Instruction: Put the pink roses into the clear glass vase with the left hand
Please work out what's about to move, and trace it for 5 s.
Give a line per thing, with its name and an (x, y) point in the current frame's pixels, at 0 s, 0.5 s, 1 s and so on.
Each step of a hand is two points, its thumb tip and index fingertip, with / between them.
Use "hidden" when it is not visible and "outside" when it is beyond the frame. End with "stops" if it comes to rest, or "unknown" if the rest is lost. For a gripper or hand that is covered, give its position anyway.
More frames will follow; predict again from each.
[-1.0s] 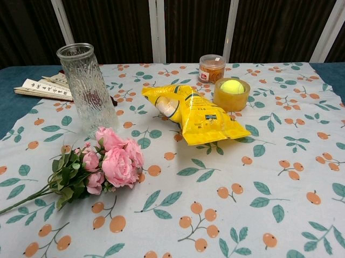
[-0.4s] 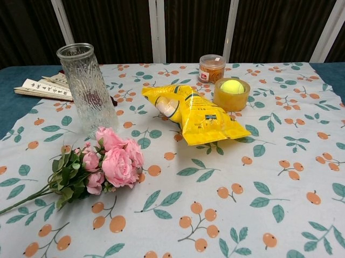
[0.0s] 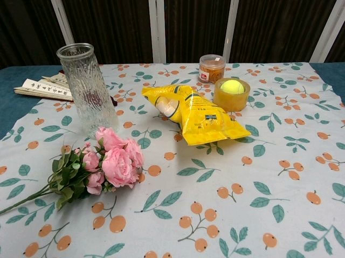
pink rose bouquet: (94, 169) (94, 169) (94, 169) (96, 168) (98, 163) (98, 150) (124, 133) (143, 51) (57, 8) (20, 8) (17, 7)
left robot hand: outside (18, 199)/(40, 135) (77, 198)/(82, 137) (84, 193)/(86, 138) (82, 188)/(91, 139) (86, 173)/(89, 128) (112, 163)/(112, 112) (128, 83)/(121, 9) outside outside outside

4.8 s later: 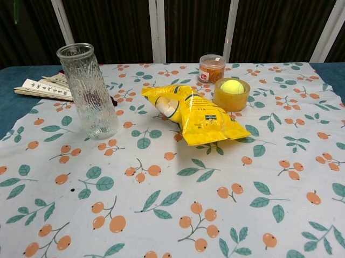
pink rose bouquet: (17, 8) (17, 4) (40, 13) (65, 20) (81, 21) (87, 20) (82, 17) (96, 16) (86, 15) (92, 19) (102, 26)
left robot hand: outside outside outside outside outside outside outside (101, 5)/(94, 0) (81, 10)/(78, 0) (62, 5)/(56, 0) outside

